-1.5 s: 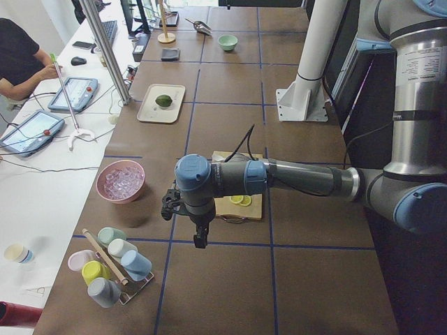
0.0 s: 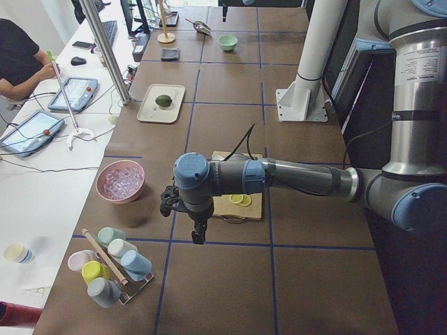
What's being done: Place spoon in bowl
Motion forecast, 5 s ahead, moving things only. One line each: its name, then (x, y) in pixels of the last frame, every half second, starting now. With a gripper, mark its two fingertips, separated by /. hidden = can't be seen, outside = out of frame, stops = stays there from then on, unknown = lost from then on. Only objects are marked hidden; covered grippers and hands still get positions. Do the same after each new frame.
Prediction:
green bowl: (228, 43) (228, 43) (228, 43) (228, 43) (227, 44) (224, 60) (221, 79) (215, 92) (214, 94) stops
robot's left gripper: (203, 240)/(208, 214) (202, 239)/(207, 213) (203, 238)/(208, 212) (202, 237)/(207, 212) (201, 236)/(207, 210) (199, 233)/(206, 207) (198, 232)/(205, 207) (200, 229)/(207, 204) (201, 228)/(208, 203) (205, 208)/(210, 184) (206, 181)/(214, 162)
robot's right gripper: (226, 23)/(227, 18) (230, 33)/(230, 28) (231, 40)/(230, 35) (228, 42)/(228, 39) (228, 42)/(228, 42) (227, 53)/(227, 53) (225, 78)/(225, 77) (220, 89)/(220, 88) (219, 92)/(220, 91) (215, 84)/(219, 80) (209, 56)/(215, 53)

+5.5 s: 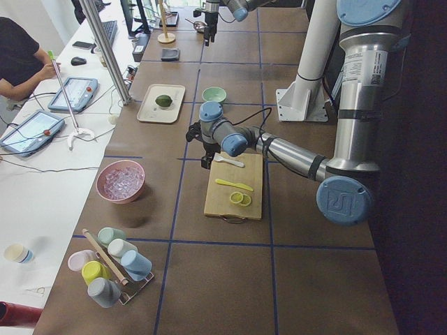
white spoon: (228, 161) (228, 161) (228, 161) (228, 161) (227, 160) (223, 145) (220, 125) (219, 103) (219, 101) stops
robot's left gripper: (209, 168)/(218, 154) (217, 162)/(225, 149) (223, 165)/(229, 154) (225, 167)/(230, 157) (227, 164)/(229, 161) (226, 156)/(227, 154) (219, 125)/(220, 123) (217, 104)/(218, 102) (217, 95)/(218, 93) (218, 95)/(220, 93) (215, 98)/(218, 94)

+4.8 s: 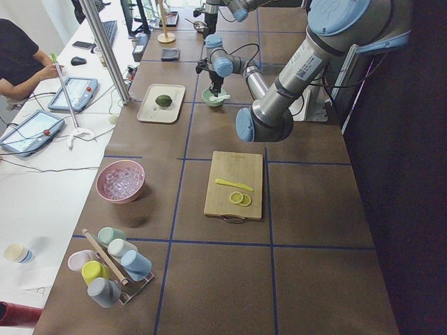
robot's left gripper: (217, 97)/(219, 94) (210, 97)/(213, 91) (195, 122)/(203, 110) (184, 169)/(194, 154) (187, 220)/(196, 198) (205, 239)/(208, 213) (208, 241)/(210, 215) (207, 240)/(210, 214) (206, 237)/(209, 212) stops
robot's right gripper: (208, 47)/(213, 43) (210, 45)/(215, 40) (213, 26)/(216, 22) (216, 13)/(217, 7) (218, 10)/(218, 4) (222, 11)/(222, 6) (225, 11)/(225, 5) stops

